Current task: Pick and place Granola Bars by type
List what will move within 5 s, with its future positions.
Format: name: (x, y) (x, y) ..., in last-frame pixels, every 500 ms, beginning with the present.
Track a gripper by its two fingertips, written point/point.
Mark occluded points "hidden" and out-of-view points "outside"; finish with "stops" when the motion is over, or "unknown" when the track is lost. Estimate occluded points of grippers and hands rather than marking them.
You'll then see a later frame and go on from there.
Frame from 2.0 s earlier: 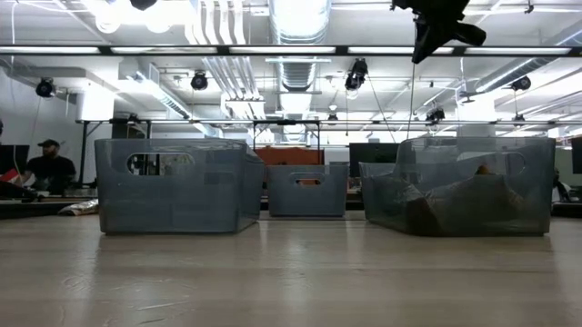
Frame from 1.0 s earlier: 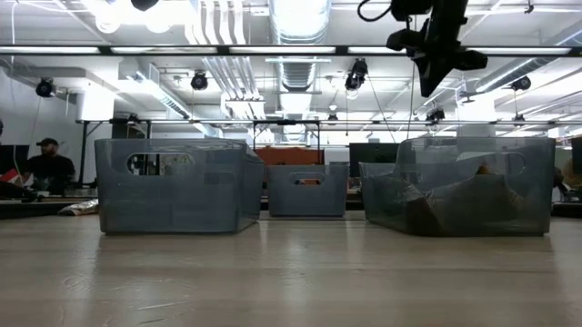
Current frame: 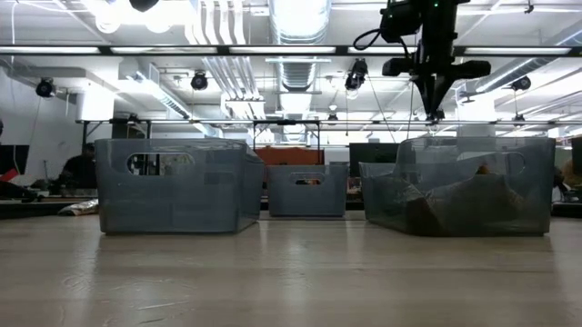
robot's right gripper: (429, 114)/(431, 115) (441, 130)/(462, 128) (439, 146)/(471, 143) (446, 172)/(479, 171) (453, 192)/(486, 192) (455, 202)/(488, 203) (456, 212)/(490, 214) (465, 217)/(498, 219) (473, 218)/(492, 219) (477, 218)/(486, 219) (466, 203)/(474, 204)

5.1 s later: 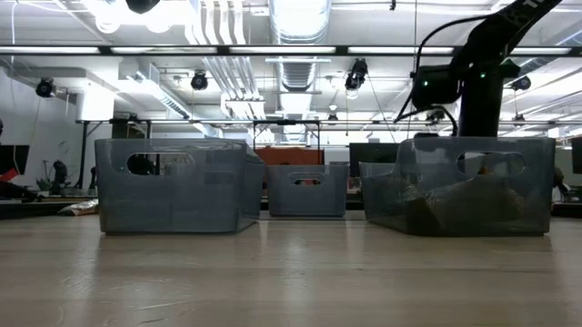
red and teal wrapped granola bar: hidden (447, 149) (407, 116) (380, 78) (366, 37) (340, 11) (296, 1) (262, 3) (229, 8) (226, 20) (202, 69)
robot's right gripper: (463, 198)/(471, 199) (446, 170)/(452, 172) (396, 119)/(400, 123) (371, 80)/(373, 85) (359, 39)/(360, 45) (332, 9)/(334, 15) outside outside/(247, 1) (220, 12)/(224, 20) (219, 26)/(224, 34) (198, 74)/(203, 82)

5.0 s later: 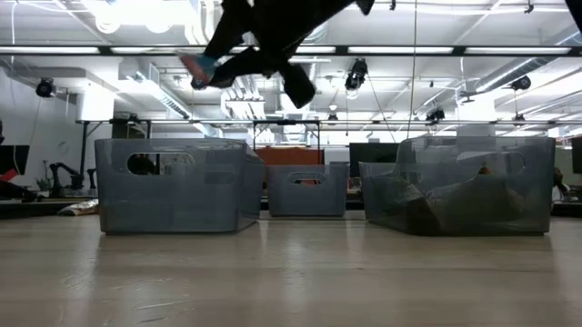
red and teal wrapped granola bar: (202, 69) (196, 97) (205, 119) (212, 128) (214, 130) (214, 132) (211, 150) (204, 213) stops
robot's right gripper: (198, 74)/(203, 82) (192, 109)/(197, 116) (203, 126)/(208, 132) (203, 129)/(209, 135) (212, 138)/(218, 144) (212, 138)/(218, 144) (210, 137)/(225, 150) (208, 135)/(228, 153) (217, 143)/(219, 145) (218, 144)/(218, 144) (220, 104)/(220, 104)

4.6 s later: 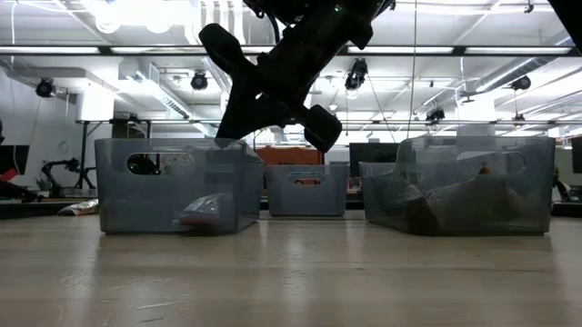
robot's left gripper: outside outside outside outside outside outside outside (192, 14)/outside (188, 56)/(204, 47) (174, 101)/(192, 98) (172, 130)/(193, 130)
robot's right gripper: (218, 144)/(218, 144) (224, 86)/(224, 86) outside/(256, 0) outside outside outside outside outside outside outside outside

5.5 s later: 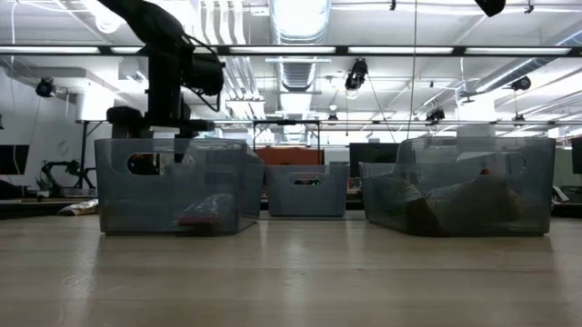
dark blue wrapped granola bar: hidden hidden hidden hidden hidden hidden hidden hidden hidden (206, 144) (232, 102)
robot's left gripper: (150, 164)/(174, 166) (148, 181)/(173, 182) (147, 197)/(172, 196) (147, 204)/(172, 202) (147, 209)/(172, 207) (150, 212)/(170, 211) (155, 212)/(166, 212) (157, 212)/(164, 211) (171, 190)/(177, 190) (206, 146)/(211, 145) (233, 105)/(238, 103)

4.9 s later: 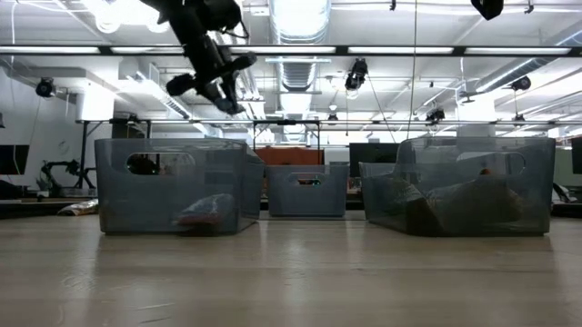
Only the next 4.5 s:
dark blue wrapped granola bar: (229, 106) (246, 87) (264, 70) (272, 60) (276, 56) (277, 55) (278, 54) (281, 50) (283, 54) (293, 75)
robot's left gripper: (229, 111)/(235, 109) (246, 93)/(251, 91) (264, 76)/(269, 72) (275, 64)/(280, 60) (278, 61)/(283, 56) (278, 62)/(283, 57) (279, 60)/(284, 55) (282, 57)/(287, 52) (284, 56)/(288, 50) (297, 74)/(302, 69)

